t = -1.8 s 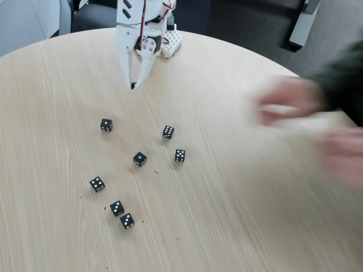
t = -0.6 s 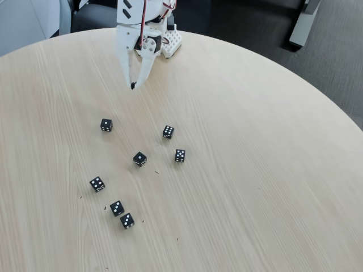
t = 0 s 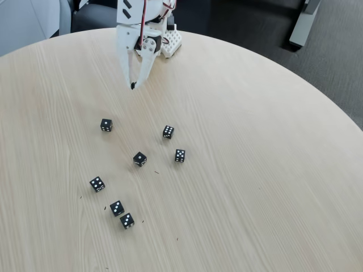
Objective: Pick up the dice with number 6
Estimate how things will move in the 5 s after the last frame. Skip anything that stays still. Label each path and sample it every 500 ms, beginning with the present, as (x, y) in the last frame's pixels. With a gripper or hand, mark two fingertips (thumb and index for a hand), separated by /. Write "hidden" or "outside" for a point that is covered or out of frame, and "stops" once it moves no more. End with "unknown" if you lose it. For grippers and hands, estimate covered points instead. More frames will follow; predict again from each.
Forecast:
black die showing one: (107, 125) (107, 125) (107, 125) (107, 125) (107, 125) (107, 125) (107, 125) (107, 125) (107, 125) (105, 125) (99, 124)
white robot gripper: (131, 88)/(135, 88) (131, 88)/(135, 88) (127, 91)/(135, 94) (128, 97)/(142, 107) (129, 103)/(151, 109) (128, 105)/(151, 101) (128, 108)/(150, 103) (127, 114)/(153, 111) (125, 123)/(154, 124) (117, 133)/(141, 143) (108, 128)/(120, 146)
hand on the left: outside outside outside outside (347, 271)/(331, 270) (348, 271)/(332, 269) (346, 271)/(330, 269) (340, 270)/(324, 270) (332, 267)/(314, 270) (329, 266)/(309, 259) (340, 270)/(323, 246)

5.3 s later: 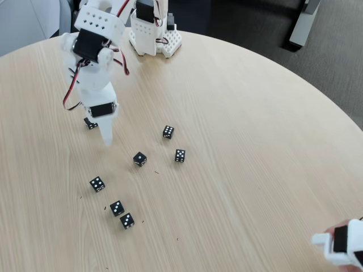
black die showing six: (168, 132) (168, 132) (168, 132) (168, 132) (168, 132) (168, 132) (168, 132) (166, 131) (164, 131) (163, 110) (161, 84)
white robot gripper: (99, 126)/(108, 145) (117, 131)/(132, 149) (141, 134)/(161, 150) (157, 136)/(180, 148) (156, 138)/(182, 142) (155, 138)/(182, 139) (156, 137)/(181, 138) (157, 137)/(176, 138) (158, 137)/(171, 138) (156, 117)/(169, 117) (155, 92)/(169, 91)

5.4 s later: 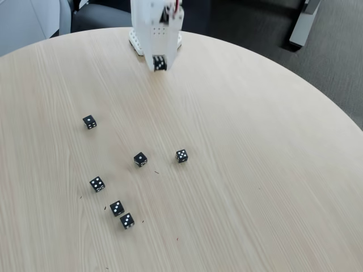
black die showing six: (160, 63) (160, 72) (159, 81) (161, 92) stops
white robot gripper: (154, 71)/(168, 70) (154, 80)/(167, 79) (155, 89)/(167, 87) (155, 99)/(168, 97) stops

